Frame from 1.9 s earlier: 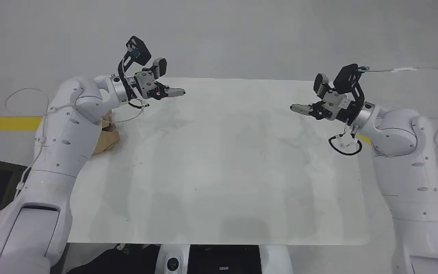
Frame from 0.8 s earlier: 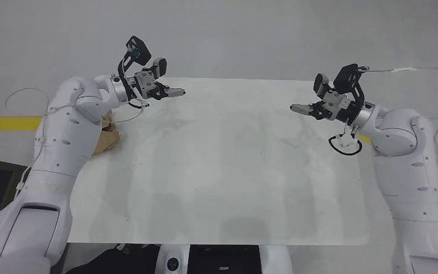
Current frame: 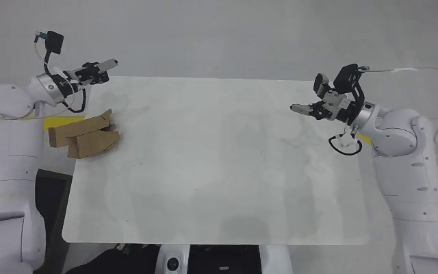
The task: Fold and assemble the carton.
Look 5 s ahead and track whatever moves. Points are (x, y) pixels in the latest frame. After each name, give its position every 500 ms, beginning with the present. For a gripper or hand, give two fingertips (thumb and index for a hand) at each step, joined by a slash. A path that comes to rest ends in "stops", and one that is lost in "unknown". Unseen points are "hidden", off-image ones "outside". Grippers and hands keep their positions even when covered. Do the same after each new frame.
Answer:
brown cardboard carton: (88, 134) (88, 134) (88, 134) (88, 134) (88, 134) (87, 134) (90, 114) (125, 82) (188, 96) (210, 125) (224, 146)
robot's left gripper: (105, 71)/(115, 61) (47, 87)/(59, 70) (29, 120)/(31, 94) (31, 149)/(34, 122) (52, 158)/(49, 132) (63, 145)/(59, 127) (57, 106)/(56, 106) (95, 61)/(95, 61) (170, 63)/(170, 62) (215, 91)/(215, 90) (229, 109)/(229, 109)
robot's right gripper: (291, 109)/(312, 79) (291, 109)/(312, 79) (291, 109)/(312, 79) (291, 109)/(312, 79) (291, 109)/(312, 79) (291, 109)/(312, 79) (291, 109)/(312, 79) (291, 109)/(312, 79) (291, 109)/(312, 79) (291, 109)/(312, 79) (274, 122)/(277, 101)

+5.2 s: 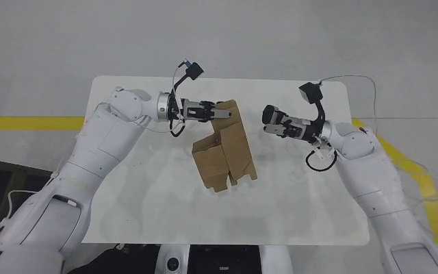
brown cardboard carton: (225, 149) (221, 154) (225, 151) (231, 145) (236, 134) (238, 117) (237, 114) (234, 116) (228, 132) (233, 152) (230, 148)
robot's left gripper: (231, 114)/(231, 114) (232, 119)/(232, 119) (232, 119)/(232, 119) (226, 106)/(226, 107) (205, 100)/(205, 104) (215, 122)/(219, 129) (218, 128)/(222, 130) (219, 129)/(219, 129) (207, 142)/(207, 141) (212, 157)/(212, 157) (208, 152)/(208, 152)
robot's right gripper: (266, 129)/(261, 112) (244, 144)/(231, 135) (229, 151)/(226, 148) (228, 150)/(228, 150) (249, 127)/(248, 127) (245, 111)/(245, 111) (243, 111)/(243, 111) (242, 111)/(241, 111) (252, 132)/(247, 124) (267, 140)/(258, 134) (271, 140)/(264, 132)

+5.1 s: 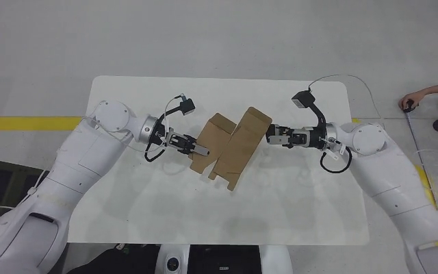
brown cardboard carton: (230, 147) (231, 164) (232, 156) (233, 148) (235, 140) (241, 135) (242, 134) (244, 134) (242, 136) (242, 137) (240, 139)
black handheld device with cord: (409, 105) (421, 117) hidden hidden hidden hidden hidden hidden hidden hidden hidden
human hand: (413, 108)/(404, 109) (426, 119)/(414, 119) outside outside outside outside outside outside outside outside outside
robot's left gripper: (209, 153)/(209, 153) (209, 168)/(209, 168) (210, 169)/(210, 169) (207, 160)/(208, 161) (205, 138)/(213, 131) (205, 132)/(209, 118) (208, 128)/(211, 111) (210, 132)/(214, 112) (211, 133)/(217, 119) (215, 133)/(217, 129) (215, 132)/(215, 132)
robot's right gripper: (270, 141)/(263, 133) (263, 157)/(256, 149) (252, 161)/(249, 158) (250, 158)/(250, 158) (251, 139)/(251, 139) (256, 136)/(256, 136) (257, 136)/(257, 136) (258, 135)/(258, 135) (257, 137)/(257, 137) stops

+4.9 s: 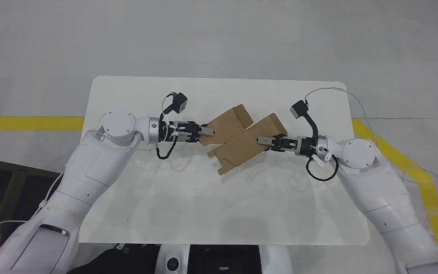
brown cardboard carton: (242, 138) (234, 140) (229, 142) (230, 146) (231, 150) (231, 153) (229, 154) (230, 155) (233, 151) (232, 147) (230, 145)
robot's left gripper: (215, 133)/(215, 133) (212, 123)/(212, 123) (218, 138)/(218, 138) (221, 143)/(221, 143) (221, 143)/(221, 143) (220, 151)/(220, 151) (217, 155)/(217, 155) (215, 154)/(216, 155) (214, 151)/(212, 150) (217, 150)/(213, 146) (223, 149)/(225, 148)
robot's right gripper: (256, 139)/(256, 139) (274, 132)/(275, 133) (268, 143)/(254, 134) (246, 144)/(243, 139) (245, 144)/(241, 140) (239, 146)/(236, 145) (235, 147)/(235, 147) (235, 148)/(235, 148) (236, 145)/(236, 145) (235, 143)/(235, 143) (231, 140)/(231, 140)

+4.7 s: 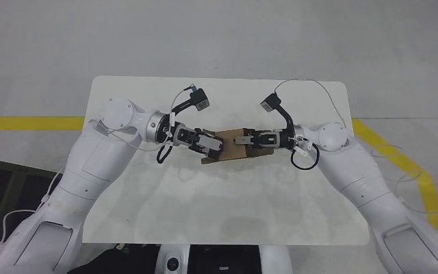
brown cardboard carton: (231, 145) (230, 144) (235, 143) (232, 150) (231, 149) (234, 136) (232, 127) (237, 128) (244, 129) (241, 126) (233, 129)
robot's left gripper: (222, 150)/(219, 146) (223, 147)/(227, 148) (215, 141)/(219, 138) (211, 142)/(216, 140) (212, 142)/(215, 140) (215, 147)/(220, 147) (217, 149)/(222, 150) (207, 141)/(214, 140) (190, 140)/(206, 144) (192, 137)/(210, 139) (196, 134)/(213, 136)
robot's right gripper: (233, 140)/(233, 140) (228, 141)/(228, 141) (240, 135)/(240, 135) (233, 147)/(233, 147) (231, 148)/(231, 148) (236, 131)/(236, 131) (236, 119)/(236, 119) (239, 123)/(239, 123) (251, 119)/(250, 119) (247, 117)/(247, 118) (237, 123)/(237, 123)

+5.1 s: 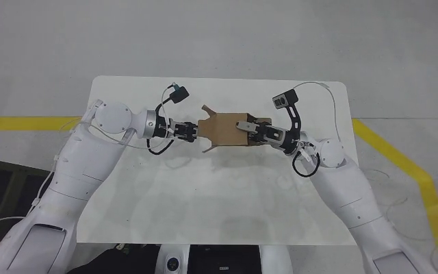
brown cardboard carton: (231, 129) (229, 133) (229, 131) (229, 130) (234, 127) (244, 126) (241, 131) (238, 139) (241, 146) (244, 154) (242, 147)
robot's left gripper: (196, 133)/(213, 135) (197, 133)/(213, 135) (192, 136)/(210, 139) (196, 136)/(214, 140) (197, 132)/(215, 138) (195, 139)/(214, 150) (199, 136)/(219, 145) (203, 135)/(222, 145) (199, 133)/(219, 142) (191, 124)/(213, 130) (202, 130)/(222, 140)
robot's right gripper: (236, 123)/(236, 124) (233, 127)/(233, 127) (248, 113)/(248, 113) (243, 118)/(243, 118) (233, 123)/(233, 123) (252, 117)/(252, 118) (244, 126)/(243, 127) (239, 129)/(239, 129) (246, 131)/(246, 131) (246, 148)/(246, 148) (245, 141)/(245, 141)

